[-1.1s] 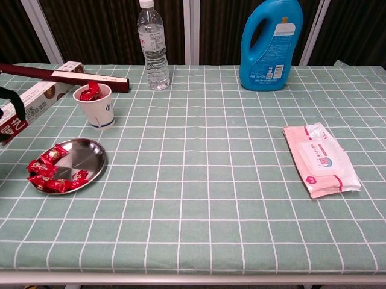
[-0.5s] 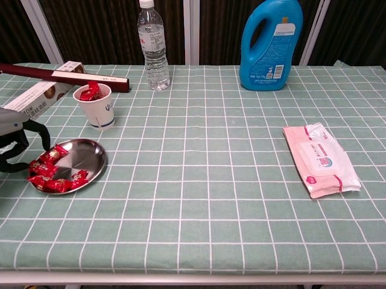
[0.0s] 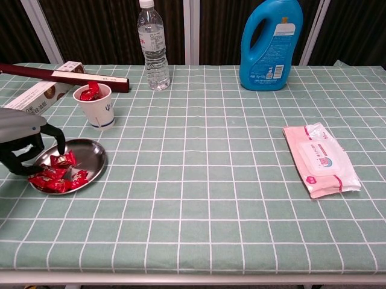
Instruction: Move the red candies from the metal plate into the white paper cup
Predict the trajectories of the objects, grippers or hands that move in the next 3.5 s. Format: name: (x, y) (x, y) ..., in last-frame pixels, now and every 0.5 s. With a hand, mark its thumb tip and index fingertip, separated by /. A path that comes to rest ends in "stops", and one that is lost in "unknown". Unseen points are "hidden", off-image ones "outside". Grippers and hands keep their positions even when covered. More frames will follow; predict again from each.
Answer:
red wrapped candy: (63, 160) (65, 161) (66, 161) (71, 138) (81, 113) (103, 88) (99, 89) (96, 89)
red wrapped candy: (52, 172) (52, 173) (48, 172) (45, 171) stops
left robot hand: (43, 169)/(62, 153) (55, 166)/(74, 149) (62, 166)/(71, 154) (68, 143)/(74, 132) (79, 118)/(83, 108) (103, 92)/(107, 82) (95, 95)/(102, 83) (89, 94)/(100, 83)

